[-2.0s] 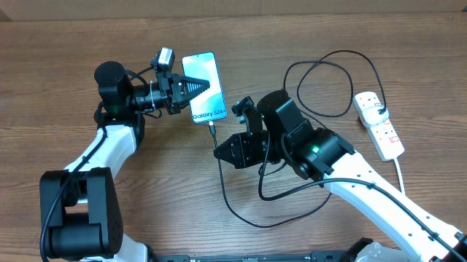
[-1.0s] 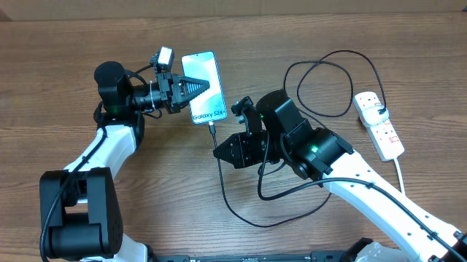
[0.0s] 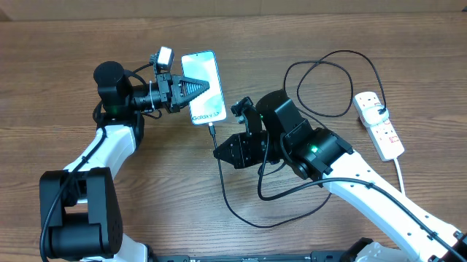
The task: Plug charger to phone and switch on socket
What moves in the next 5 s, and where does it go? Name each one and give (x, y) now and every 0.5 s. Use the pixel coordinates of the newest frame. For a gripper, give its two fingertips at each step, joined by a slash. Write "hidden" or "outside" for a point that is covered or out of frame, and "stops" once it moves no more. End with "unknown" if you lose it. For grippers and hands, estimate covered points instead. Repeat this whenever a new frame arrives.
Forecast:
robot's right gripper: (218, 154)/(218, 154) (219, 155)/(219, 155) (219, 154)/(219, 154) (219, 155)/(219, 155) (218, 154)/(218, 154) (218, 154)/(218, 154) (217, 153)/(217, 153) (217, 152)/(217, 152) (215, 149)/(215, 149) (220, 139)/(220, 139) (218, 139)/(226, 134)

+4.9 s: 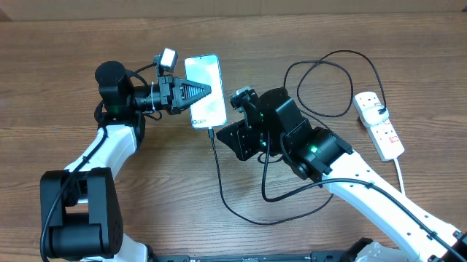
Galaxy smartphone: (206, 91) (206, 86) (207, 84) (207, 84) (206, 82) (206, 80) (210, 82) (221, 89) (219, 125) (216, 148) (215, 151)
black charger cable: (306, 134) (306, 133) (306, 133) (306, 133) (306, 132) (306, 132) (307, 133) (309, 136) (309, 141) (309, 145) (309, 146)
robot's left gripper: (210, 91)/(210, 91) (208, 82)/(208, 82) (212, 84)/(212, 83) (213, 84)/(213, 84) (211, 81)/(211, 81) (212, 81)/(212, 81) (216, 83)/(216, 83) (227, 89)/(227, 89) (234, 140)/(234, 140) (213, 147)/(214, 147) (217, 152)/(219, 152)
robot's right gripper: (220, 136)/(224, 134) (218, 147)/(233, 139) (217, 140)/(231, 133) (218, 134)/(218, 133) (215, 129)/(215, 129) (215, 129)/(215, 129) (215, 128)/(217, 127) (218, 136)/(248, 122) (289, 131)/(331, 120) (273, 132)/(313, 121) (271, 134)/(311, 122)

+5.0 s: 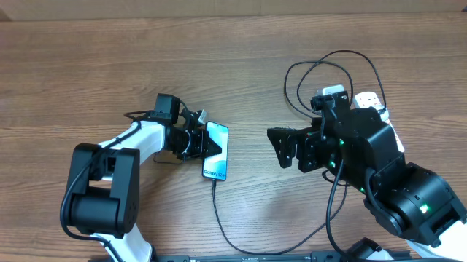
robot's left gripper: (217, 152)/(219, 152) (213, 153)/(220, 151) (205, 150)/(216, 148) (188, 153)/(201, 150) (174, 132)/(189, 130) (126, 143)/(154, 140) (94, 180)/(143, 170) (90, 186)/(140, 176) (73, 206)/(125, 195) (55, 239)/(110, 227) (50, 246)/(105, 233)
robot's right gripper: (271, 133)/(311, 122) (272, 134)/(311, 123) (272, 135)/(311, 123) (268, 133)/(307, 122) (268, 122)/(276, 121) (340, 115)/(340, 115) (400, 130)/(400, 130) (398, 120)/(398, 120) (395, 124)/(395, 124) stops

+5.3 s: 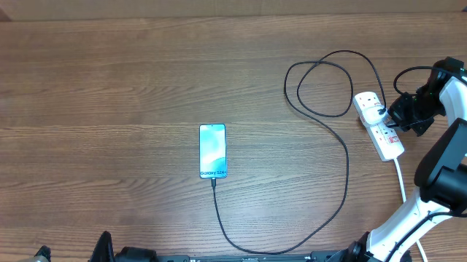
robot's left gripper: (50, 246)/(105, 233) (50, 246)/(105, 233) (50, 246)/(105, 233) (48, 245)/(103, 232) (48, 197)/(100, 182) (110, 145)/(150, 137) (128, 159)/(164, 151) (133, 185)/(168, 177) (121, 188)/(156, 176) (117, 189)/(151, 175) (109, 171)/(144, 158)
robot's right gripper: (390, 125)/(390, 125) (389, 122)/(389, 122) (387, 128)/(387, 128) (436, 96)/(436, 96) outside outside outside outside (453, 58)/outside (449, 58)/(464, 64) (447, 61)/(462, 66)

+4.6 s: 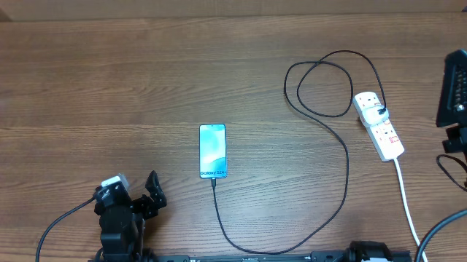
robot's left gripper: (117, 188)/(151, 175) (107, 167)/(142, 154) (106, 162)/(141, 149) (114, 158)/(150, 149) (115, 158)/(151, 150) (114, 158)/(151, 149) (114, 158)/(151, 149) (117, 155)/(157, 152) stops
robot's right gripper: (447, 57)/(462, 62) (447, 61)/(463, 66) (450, 60)/(466, 66) (450, 60)/(466, 67) (450, 60)/outside outside outside outside outside outside outside

